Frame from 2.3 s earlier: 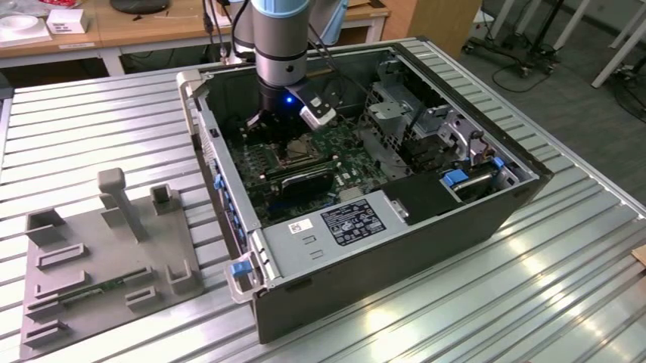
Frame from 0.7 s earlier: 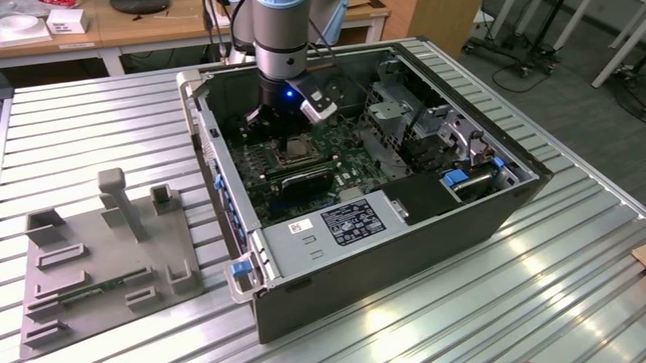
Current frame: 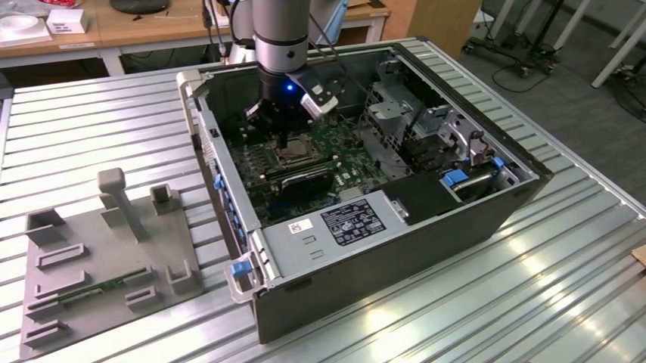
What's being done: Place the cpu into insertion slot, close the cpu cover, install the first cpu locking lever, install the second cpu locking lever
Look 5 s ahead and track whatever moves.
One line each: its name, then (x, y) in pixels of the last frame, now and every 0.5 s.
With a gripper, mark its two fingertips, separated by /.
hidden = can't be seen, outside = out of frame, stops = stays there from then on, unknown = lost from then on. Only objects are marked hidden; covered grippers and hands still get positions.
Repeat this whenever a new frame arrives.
gripper: (284, 147)/(284, 147) (284, 147)/(284, 147) (286, 147)/(286, 147) (291, 145)/(290, 146) (296, 144)/(295, 144) (297, 144)/(297, 144) (298, 143)/(298, 143) (298, 143)/(298, 143) (298, 142)/(298, 142) (298, 138)/(298, 138) (298, 137)/(298, 137)

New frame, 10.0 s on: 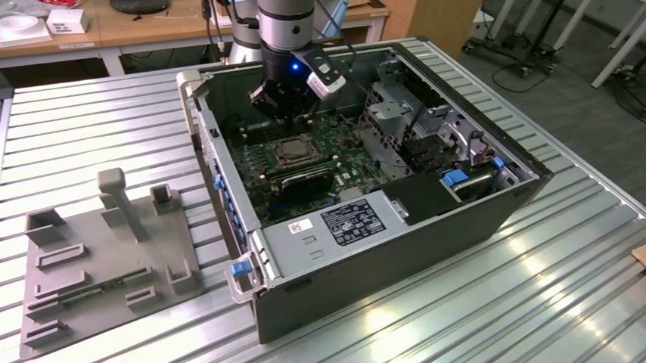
gripper: (289, 133)/(289, 133) (286, 134)/(286, 134) (282, 135)/(281, 135) (278, 136)/(277, 136) (277, 137)/(276, 137) (276, 135)/(276, 135) (275, 133)/(275, 133) stops

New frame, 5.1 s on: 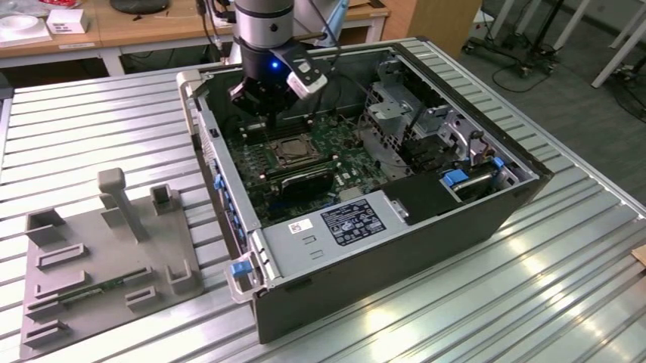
gripper: (273, 130)/(272, 131) (273, 129)/(272, 129) (270, 129)/(270, 129) (266, 131)/(265, 131) (262, 131)/(262, 131) (262, 131)/(262, 131) (260, 128)/(260, 128) stops

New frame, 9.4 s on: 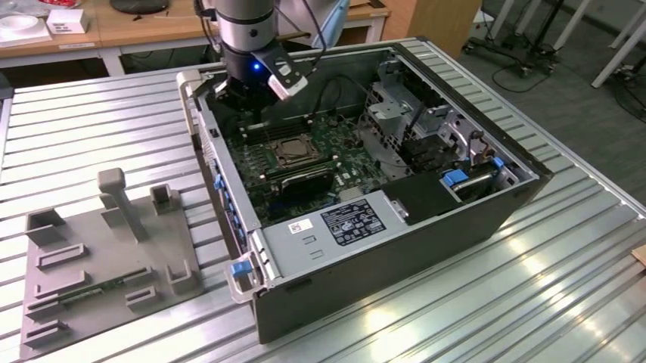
thin metal cpu locking lever: (266, 131) (268, 130) (272, 129) (277, 129) (283, 130) stops
gripper: (258, 123)/(258, 123) (261, 122)/(261, 122) (266, 121)/(265, 121) (271, 120)/(270, 120) (274, 119)/(274, 120) (278, 119)/(277, 119) (281, 120)/(281, 120) (284, 121)/(284, 121) stops

